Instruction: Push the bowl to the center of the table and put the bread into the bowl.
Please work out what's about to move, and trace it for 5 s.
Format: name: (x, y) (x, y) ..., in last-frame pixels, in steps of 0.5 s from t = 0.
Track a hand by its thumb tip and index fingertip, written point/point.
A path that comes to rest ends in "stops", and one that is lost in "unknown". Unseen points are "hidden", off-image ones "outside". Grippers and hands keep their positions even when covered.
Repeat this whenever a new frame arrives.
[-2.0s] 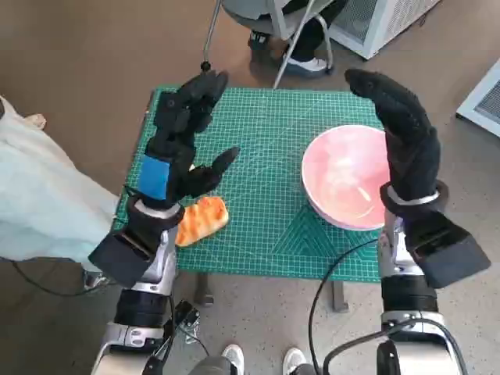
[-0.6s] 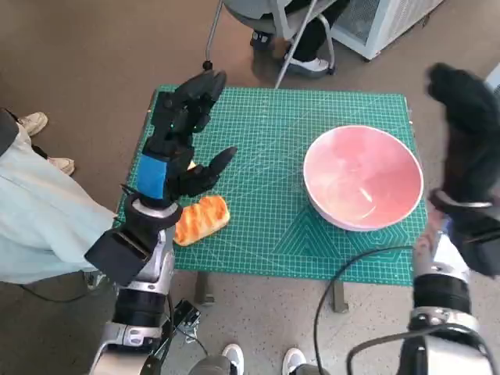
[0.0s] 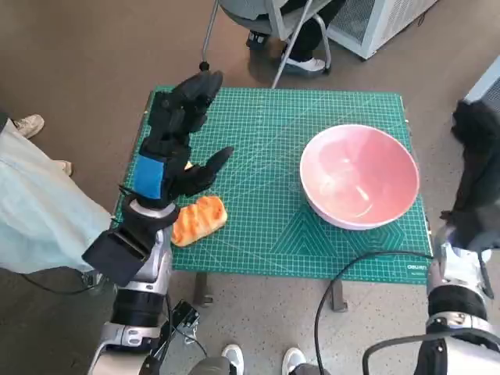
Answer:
pink bowl: (362, 177) (362, 177) (341, 176) (322, 174) (309, 172) (297, 169) (290, 167) stops
left robot hand: (232, 148)/(220, 73) (228, 150)/(214, 77) (217, 153)/(202, 81) (206, 157)/(190, 87) (195, 162)/(177, 93) (183, 167)/(163, 100) (179, 178)/(160, 111) (185, 198)/(172, 129) (202, 225)/(197, 156) (212, 235)/(212, 169) (213, 235)/(215, 176)
right robot hand: (498, 148)/(464, 103) (468, 148)/(436, 140) (449, 144)/(416, 134) (432, 136)/(399, 126) (427, 120)/(393, 110) (421, 103)/(386, 94) (421, 85)/(380, 69) (430, 66)/(376, 29) (415, 96)/(339, 45) (410, 112)/(329, 59) (404, 114)/(323, 63)

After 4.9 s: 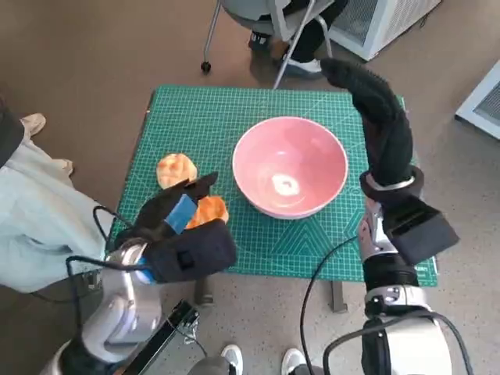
oblong striped bread: (196, 221) (196, 221) (196, 221) (195, 213) (195, 186) (221, 145) (269, 141) (292, 158) (299, 171) (296, 174) (292, 177)
left robot hand: (214, 235)/(216, 174) (207, 234)/(209, 184) (206, 234)/(212, 191) (202, 228)/(213, 187) (204, 209)/(215, 157) (229, 172)/(244, 114) (268, 166)/(295, 115) (273, 171)/(304, 113) (252, 172)/(284, 109) (209, 167)/(237, 109) (166, 162)/(189, 109)
right robot hand: (404, 114)/(323, 63) (404, 115)/(323, 63) (400, 116)/(320, 65) (398, 117)/(318, 66) (400, 117)/(319, 66) (403, 116)/(323, 67) (413, 115)/(333, 63) (422, 117)/(341, 63) (426, 120)/(345, 64) stops

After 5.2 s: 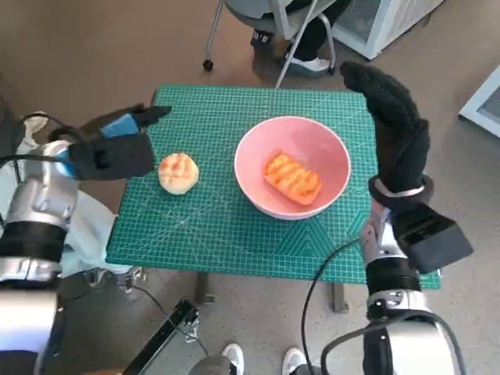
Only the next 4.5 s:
round bread bun: (177, 173) (177, 173) (177, 173) hidden (180, 158) (218, 113) (266, 122) (273, 170) (270, 191) (278, 196)
left robot hand: (148, 160)/(170, 109) (167, 176)/(185, 128) (179, 189)/(195, 146) (179, 193)/(193, 156) (181, 174)/(198, 136) (213, 136)/(239, 95) (257, 144)/(292, 100) (267, 175)/(310, 119) (268, 149)/(290, 71) (266, 116)/(262, 23)
right robot hand: (424, 122)/(343, 66) (429, 122)/(347, 65) (433, 122)/(350, 65) (435, 123)/(351, 64) (434, 123)/(350, 64) (432, 122)/(347, 63) (434, 124)/(349, 65) (438, 129)/(354, 68) (441, 127)/(356, 66) (443, 123)/(358, 63)

